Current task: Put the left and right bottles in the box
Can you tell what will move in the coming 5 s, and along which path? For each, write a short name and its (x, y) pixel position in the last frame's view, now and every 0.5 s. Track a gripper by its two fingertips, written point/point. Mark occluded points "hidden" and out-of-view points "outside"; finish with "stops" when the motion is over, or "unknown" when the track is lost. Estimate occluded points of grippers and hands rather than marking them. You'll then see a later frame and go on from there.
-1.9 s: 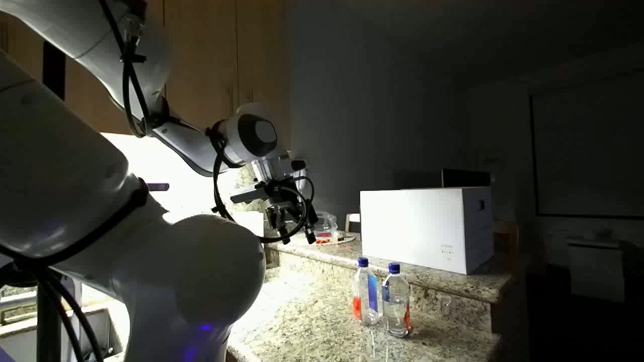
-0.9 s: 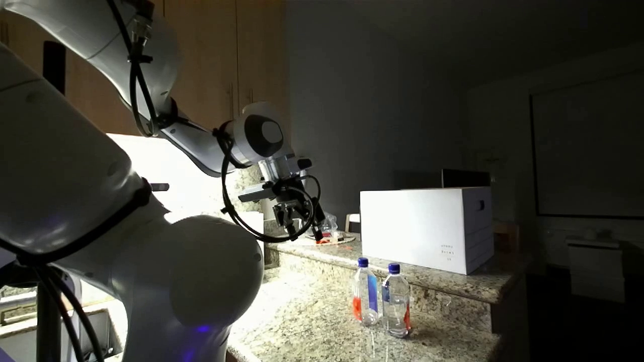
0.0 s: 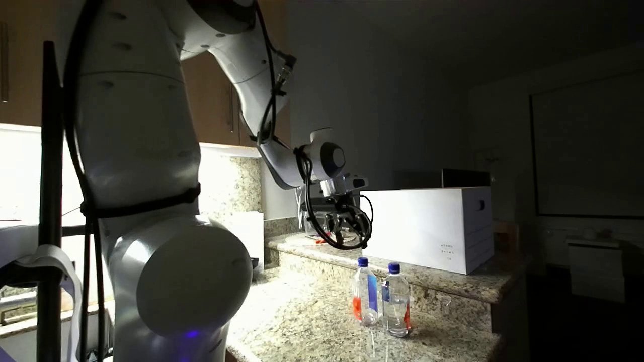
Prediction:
clear water bottle with blue cap: (365, 294) (365, 294) (365, 294) (370, 294) (372, 294) (372, 295) (372, 295) (372, 295) (372, 295) (368, 291) (355, 267)
gripper: (364, 248)/(342, 245) (373, 262)/(352, 257) (367, 269)/(351, 266) (364, 271)/(357, 269) (364, 272)/(360, 272) (368, 272)/(354, 269) (376, 268)/(357, 264) (377, 268)/(363, 264) (375, 268)/(368, 266) (372, 266)/(365, 264) (355, 246)/(348, 246)

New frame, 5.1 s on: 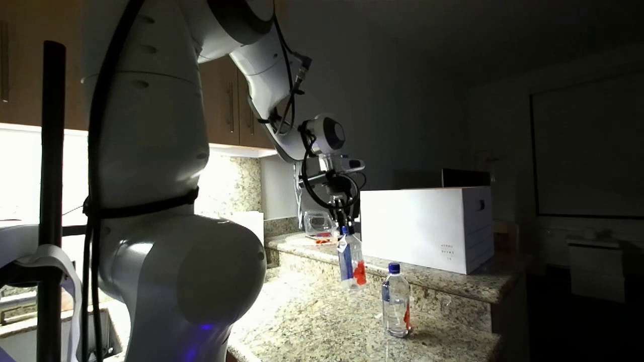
clear water bottle with blue cap: (351, 259) (348, 211) (360, 168) (378, 150) (397, 164) (400, 182) (400, 191) stops
gripper: (352, 236)/(345, 236) (345, 186)/(339, 189) (350, 144)/(344, 147) (362, 125)/(357, 127) (385, 152)/(381, 154) (391, 170)/(386, 171) (391, 176)/(382, 175) (391, 167)/(380, 166) (382, 157)/(372, 155) (379, 190)/(368, 189) (394, 232)/(380, 230)

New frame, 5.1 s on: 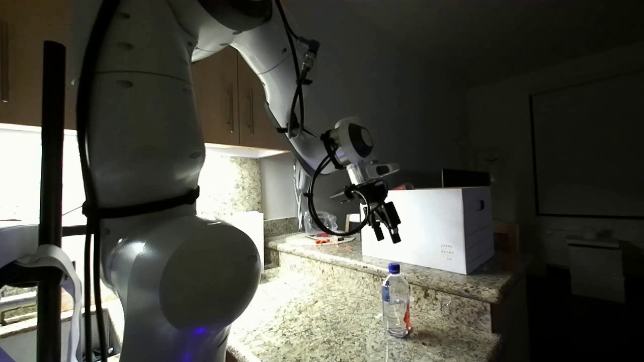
clear water bottle with blue cap: (396, 303) (396, 303) (396, 303) (393, 302) (393, 302) (392, 302) (392, 301) (391, 299) (386, 297) (376, 269) (365, 216)
gripper: (397, 242)/(382, 240) (402, 272)/(386, 265) (409, 274)/(398, 266) (402, 275)/(399, 272) (403, 276)/(398, 272) (405, 280)/(392, 269) (399, 283)/(386, 272) (392, 276)/(386, 272) (387, 276)/(381, 272) (377, 250)/(370, 248) (359, 194)/(352, 196)

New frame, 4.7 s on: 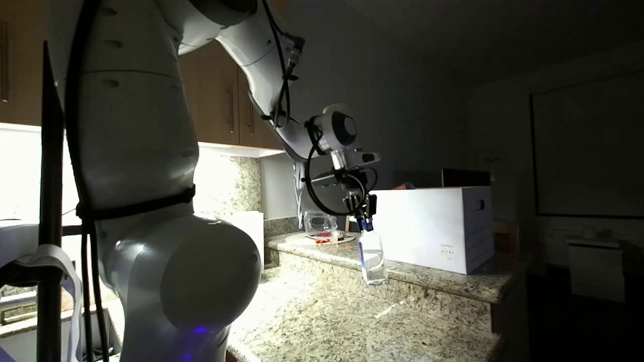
clear water bottle with blue cap: (371, 254) (362, 197) (371, 170) (385, 150) (410, 153) (419, 177) (419, 183) stops
gripper: (370, 231)/(364, 230) (356, 175)/(350, 177) (358, 140)/(353, 143) (370, 131)/(366, 134) (393, 138)/(389, 139) (404, 168)/(400, 167) (410, 173)/(405, 170) (409, 169)/(400, 164) (398, 152)/(387, 147) (381, 177)/(369, 172) (373, 222)/(357, 219)

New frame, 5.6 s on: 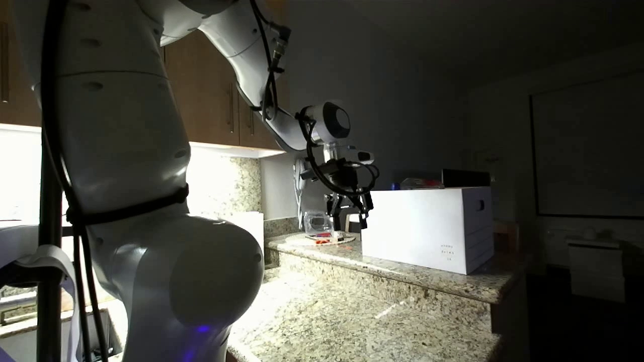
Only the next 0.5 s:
gripper: (363, 228)/(339, 230) (363, 214)/(337, 218)

